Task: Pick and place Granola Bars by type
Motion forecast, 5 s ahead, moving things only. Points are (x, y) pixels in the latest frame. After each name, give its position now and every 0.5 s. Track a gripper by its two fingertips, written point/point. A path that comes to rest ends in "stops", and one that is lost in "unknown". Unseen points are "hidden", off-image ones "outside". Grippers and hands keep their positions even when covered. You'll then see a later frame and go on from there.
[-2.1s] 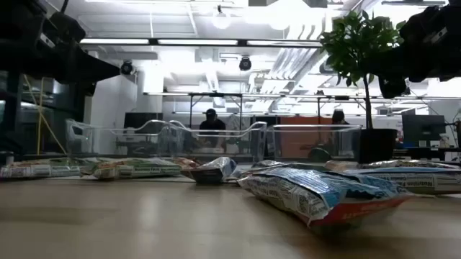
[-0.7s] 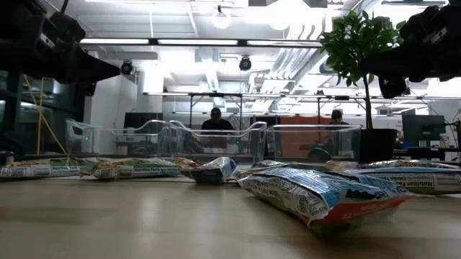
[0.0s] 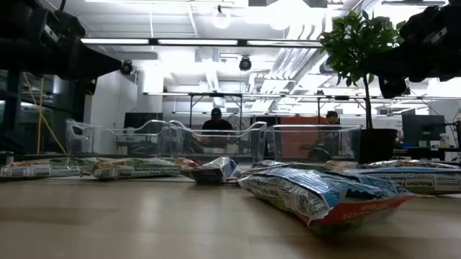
green and orange granola bar: (101, 165) (101, 165) (101, 165) (101, 165) (101, 165) (101, 165) (101, 165) (101, 164) (100, 158) (109, 123) (130, 95)
robot's left gripper: (122, 65)/(122, 65) (124, 65)/(124, 65) (98, 69)/(99, 67) (89, 132)/(107, 128) (100, 142)/(124, 138) (107, 154)/(129, 155) (102, 164)/(124, 169) (108, 166)/(124, 169) (112, 167)/(121, 168) (119, 121)/(127, 122) (135, 86)/(142, 87)

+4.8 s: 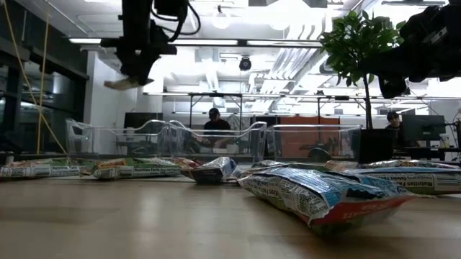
green and orange granola bar: (128, 83) (133, 112) (137, 140) (140, 158) stops
green and white granola bar: (40, 169) (40, 169) (40, 169) (40, 169) (40, 169) (40, 169) (38, 168) (33, 165) (31, 162) (44, 151) (101, 114)
robot's left gripper: (136, 83)/(143, 84) (136, 108)/(143, 108) (139, 123)/(149, 123) (144, 109)/(153, 106) (110, 103)/(123, 98) (80, 127)/(93, 122) (75, 156)/(89, 154) (64, 171)/(77, 173) (64, 173)/(75, 175) (77, 153)/(81, 154) (136, 83)/(139, 84)

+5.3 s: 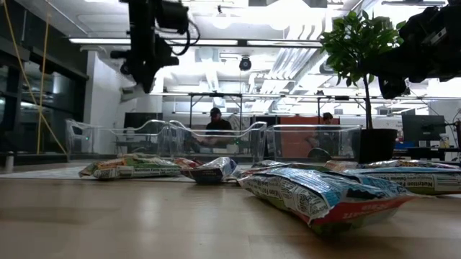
green and white granola bar: (135, 91) (134, 119) (137, 138) (143, 153) stops
robot's left gripper: (145, 91)/(148, 92) (142, 120)/(145, 120) (145, 137)/(152, 136) (155, 103)/(163, 96) (156, 97)/(160, 84) (142, 113)/(152, 93) (135, 137)/(147, 129) (136, 152)/(145, 153) (129, 152)/(141, 155) (130, 173)/(143, 178) (130, 179)/(140, 184)
robot's right gripper: (358, 65)/(358, 65) (358, 59)/(358, 59) (358, 59)/(358, 59) (359, 66)/(359, 66) (358, 66)/(358, 66) (359, 68)/(359, 68) (357, 76)/(357, 76) (357, 79)/(357, 79) (357, 83)/(357, 83) stops

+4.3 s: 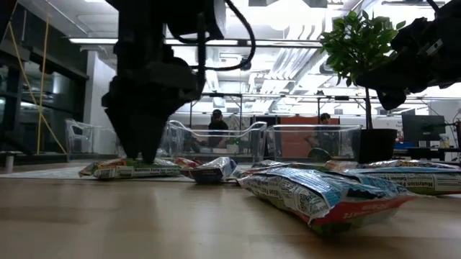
green and white granola bar: (134, 169) (128, 170) (122, 170) (117, 170) (116, 170) (117, 160) (117, 112) (137, 78) (126, 112) (133, 127) (136, 149)
robot's left gripper: (136, 158)/(151, 161) (128, 179)/(139, 184) (128, 176)/(135, 179) (108, 166)/(114, 168) (113, 168)/(119, 169) (117, 169)/(121, 170) (118, 111)/(121, 112) (135, 78)/(138, 79) (125, 110)/(127, 111) (132, 127)/(133, 128) (129, 127)/(136, 127)

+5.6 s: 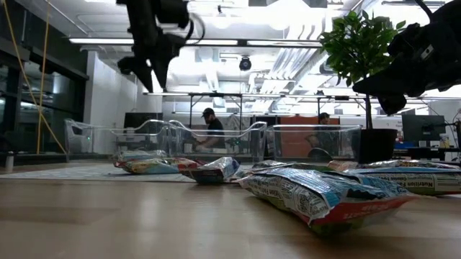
green and orange granola bar: (294, 173) (294, 173) (294, 173) (294, 173) (294, 173) (294, 173) (293, 174) (292, 174) (291, 174) (287, 162) (214, 91)
robot's left gripper: (152, 92)/(162, 87) (136, 85)/(146, 82) (114, 101)/(121, 91) (84, 98)/(82, 85) (87, 119)/(80, 104) (93, 117)/(86, 106) (97, 117)/(93, 108) stops
robot's right gripper: (354, 91)/(354, 91) (354, 58)/(354, 58) (353, 31)/(341, 43) (339, 54)/(320, 76) (329, 98)/(309, 114) (323, 146)/(299, 153) (305, 171)/(287, 170) (319, 188)/(299, 184) (315, 189)/(301, 186) (313, 177)/(306, 177) (223, 87)/(223, 90)

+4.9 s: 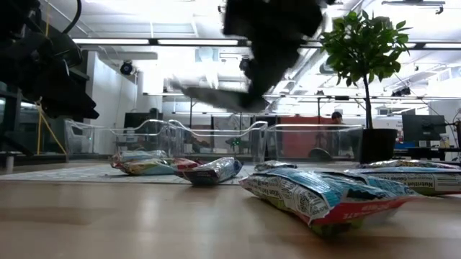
green and orange granola bar: (220, 98) (178, 43) (155, 59) (152, 88) (144, 136) (117, 153) stops
robot's right gripper: (239, 103)/(238, 106) (172, 18)/(176, 22) (145, 60)/(149, 63) (151, 87)/(155, 90) (148, 86)/(154, 91) (137, 70)/(144, 79) (202, 74)/(212, 86) (306, 102)/(322, 106) (326, 82)/(351, 110) (328, 119)/(356, 152) (329, 158)/(356, 182)

